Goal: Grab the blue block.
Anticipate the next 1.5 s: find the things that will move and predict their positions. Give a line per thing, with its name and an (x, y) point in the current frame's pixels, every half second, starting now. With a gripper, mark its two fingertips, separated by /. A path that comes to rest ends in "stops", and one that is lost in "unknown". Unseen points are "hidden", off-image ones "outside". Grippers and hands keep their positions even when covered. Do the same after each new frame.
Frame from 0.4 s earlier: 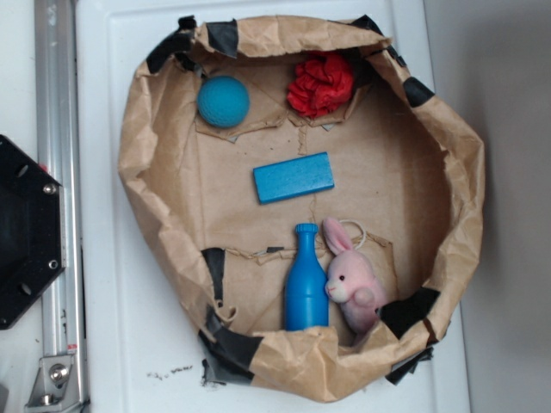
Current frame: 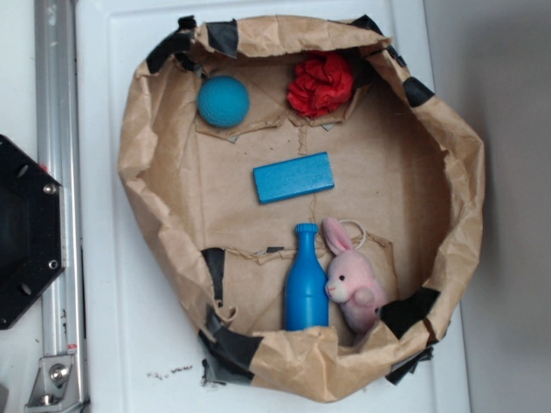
black robot gripper: outside (186, 130)/(190, 233) (236, 136)/(246, 228) (285, 141)/(302, 223)

